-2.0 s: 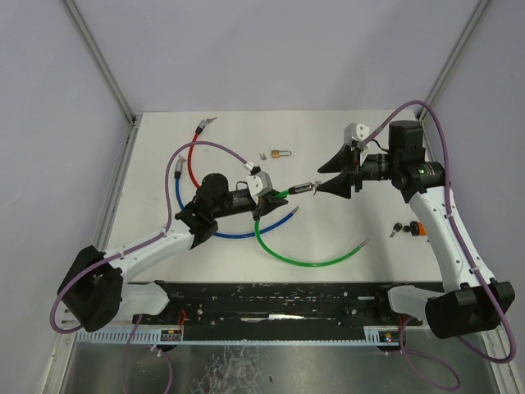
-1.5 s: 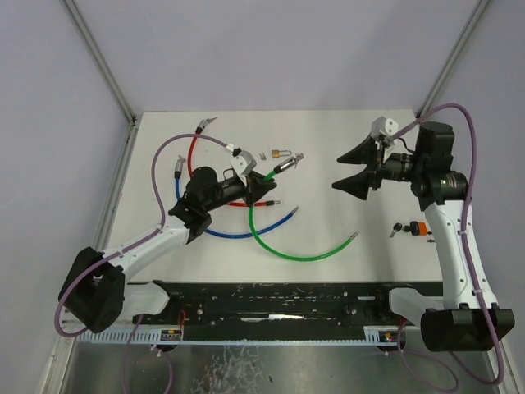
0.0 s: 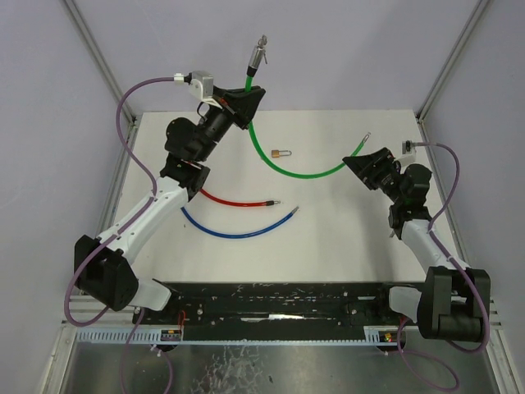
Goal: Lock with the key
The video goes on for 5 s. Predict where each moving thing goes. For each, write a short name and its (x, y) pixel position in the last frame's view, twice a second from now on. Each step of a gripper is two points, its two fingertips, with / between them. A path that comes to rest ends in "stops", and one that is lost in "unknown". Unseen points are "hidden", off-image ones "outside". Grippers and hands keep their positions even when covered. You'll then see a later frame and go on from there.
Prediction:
green cable lock: (302, 119) (308, 127) (313, 142) (308, 174) (304, 193) (305, 198) (307, 201) (308, 200) (308, 198) (309, 201) (315, 203)
silver keys of green lock: (264, 46) (269, 52) (283, 73) (306, 120) (316, 146) (322, 151) (327, 153) (330, 154) (329, 155) (332, 157) (337, 163)
robot's left gripper: (257, 85)/(259, 85) (265, 89)/(266, 90) (272, 104)/(273, 105) (292, 158)/(293, 159) (294, 172)/(294, 173) (302, 178)/(302, 180) (307, 179)/(308, 180) (308, 180)/(309, 181) (301, 175)/(302, 177) (304, 180)/(306, 181) (311, 184)/(312, 186)
robot's right gripper: (345, 158)/(353, 166) (346, 160)/(352, 168) (347, 158)/(348, 158) (328, 167)/(329, 166) (316, 184)/(317, 183) (312, 189)/(312, 188) (311, 189)/(312, 187) (312, 186)/(313, 185) (314, 187)/(315, 185) (313, 186)/(314, 185) (318, 185)/(319, 183)

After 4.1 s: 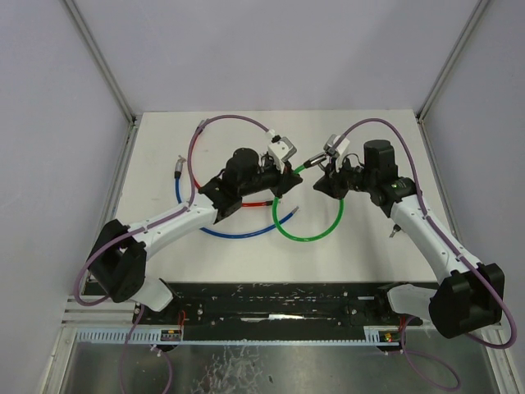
green cable lock: (308, 198) (309, 202) (317, 204) (317, 204) (317, 208) (317, 207) (321, 219) (319, 215) (316, 211) (312, 204) (310, 212)
silver keys of green lock: (328, 155) (333, 158) (338, 165) (338, 173) (336, 180) (340, 178) (340, 182) (340, 179) (340, 176) (340, 172) (340, 179)
robot's left gripper: (299, 175)/(300, 176) (307, 184)/(308, 185) (313, 186)/(314, 188) (312, 188)/(313, 190) (311, 190)/(312, 193) (314, 189)/(315, 192) (313, 198)/(314, 200) (310, 198)/(311, 200) (310, 201)/(311, 203) (308, 183)/(310, 186) (308, 194)/(309, 196)
robot's right gripper: (314, 186)/(315, 185) (313, 185)/(314, 184) (322, 186)/(323, 185) (324, 188)/(325, 187) (324, 194)/(324, 192) (324, 195)/(326, 190) (328, 200)/(332, 193) (330, 210)/(334, 200) (333, 209)/(334, 207) (327, 185)/(329, 183) (327, 198)/(329, 196)

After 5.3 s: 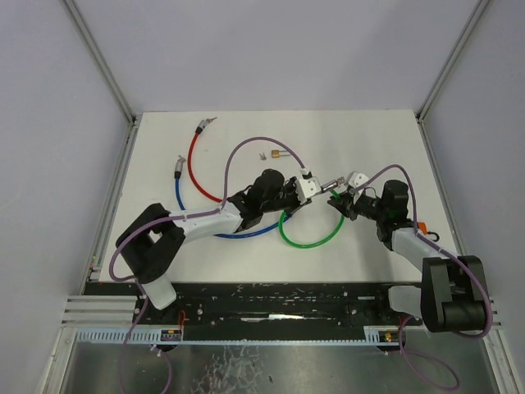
green cable lock: (312, 215) (307, 196) stops
silver keys of green lock: (340, 181) (342, 168) (342, 172) (343, 172) (343, 172) (342, 173) (342, 174) stops
robot's left gripper: (311, 199)/(312, 201) (310, 186)/(311, 188) stops
robot's right gripper: (327, 200)/(329, 197) (323, 180)/(325, 177) (326, 188)/(328, 185) (325, 197)/(332, 185) (344, 202)/(354, 183) (354, 164)/(363, 147) (342, 171)/(348, 164) (341, 174)/(343, 172) (342, 175)/(342, 175) (343, 177)/(343, 177) (348, 180)/(348, 169)

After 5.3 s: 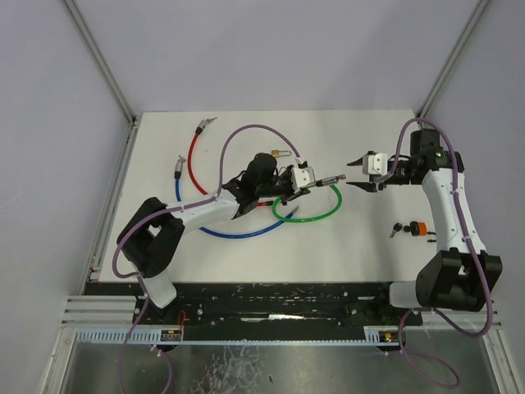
green cable lock: (307, 200) (307, 200) (307, 201) (307, 202) (306, 201) (303, 202) (299, 200) (325, 158) (326, 150) (321, 151) (322, 156)
silver keys of green lock: (341, 177) (341, 178) (340, 179) (339, 176) (342, 174) (343, 170) (347, 166) (350, 156) (349, 164) (347, 170) (342, 166)
robot's left gripper: (309, 188)/(310, 191) (310, 189)/(310, 191) (310, 189)/(310, 191) (310, 190)/(311, 192) (308, 190)/(309, 192) (303, 191)/(303, 194) (295, 182)/(296, 184) (311, 141)/(312, 141) (300, 144)/(307, 139) (280, 126)/(296, 123) (254, 153)/(274, 156)
robot's right gripper: (346, 182)/(347, 166) (339, 181)/(338, 173) (339, 179)/(339, 177) (342, 180)/(342, 180) (344, 179)/(344, 179) (346, 174)/(346, 174) (350, 167)/(350, 167) (354, 158)/(354, 158) (351, 164)/(351, 164) (349, 170)/(349, 170) (346, 168)/(346, 168)

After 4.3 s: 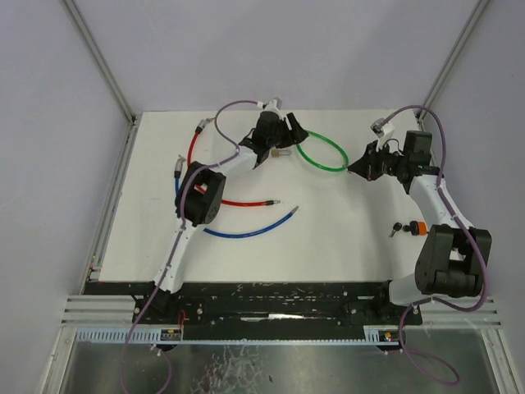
silver keys of green lock: (349, 170) (344, 172) (337, 155) (333, 158) (332, 163) stops
robot's left gripper: (287, 135)/(301, 130) (266, 143)/(283, 144) (220, 176)/(245, 178) (215, 193)/(239, 191) (211, 197)/(234, 191) (209, 197)/(231, 188) (196, 185)/(218, 170) (183, 156)/(208, 150) (179, 146)/(192, 144) (183, 144)/(191, 143) (185, 146)/(192, 145)
robot's right gripper: (350, 168)/(350, 168) (347, 171)/(347, 171) (338, 154)/(338, 154) (333, 156)/(333, 156) (332, 146)/(338, 145) (326, 162)/(331, 158) (326, 167)/(330, 162) stops

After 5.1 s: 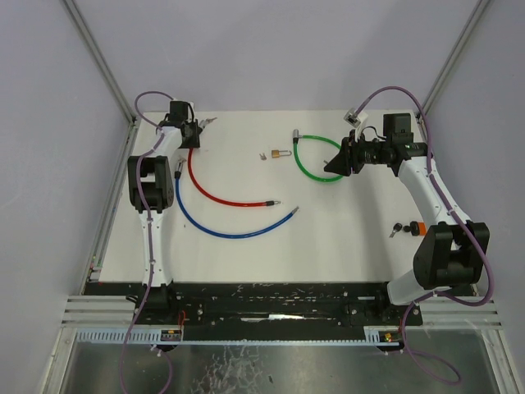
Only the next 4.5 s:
red cable lock: (230, 166) (232, 170) (227, 158) (226, 152) (229, 152) (235, 153) (238, 149) (249, 153) (262, 161) (265, 158)
robot's left gripper: (185, 146)/(191, 145) (188, 147)/(189, 147) (177, 123)/(179, 123) (181, 128)/(183, 127) (185, 127)/(187, 127) (195, 129)/(196, 129) (197, 130)/(202, 129) (209, 121)/(218, 125) (246, 118)/(247, 119) (255, 120)/(257, 121)
robot's right gripper: (324, 169)/(328, 164) (324, 169)/(328, 165) (319, 172)/(322, 168) (265, 177)/(267, 162) (201, 151)/(205, 135) (191, 159)/(194, 151) (194, 159)/(194, 159) (217, 157)/(217, 156) (234, 170)/(234, 168) (247, 175)/(247, 167)

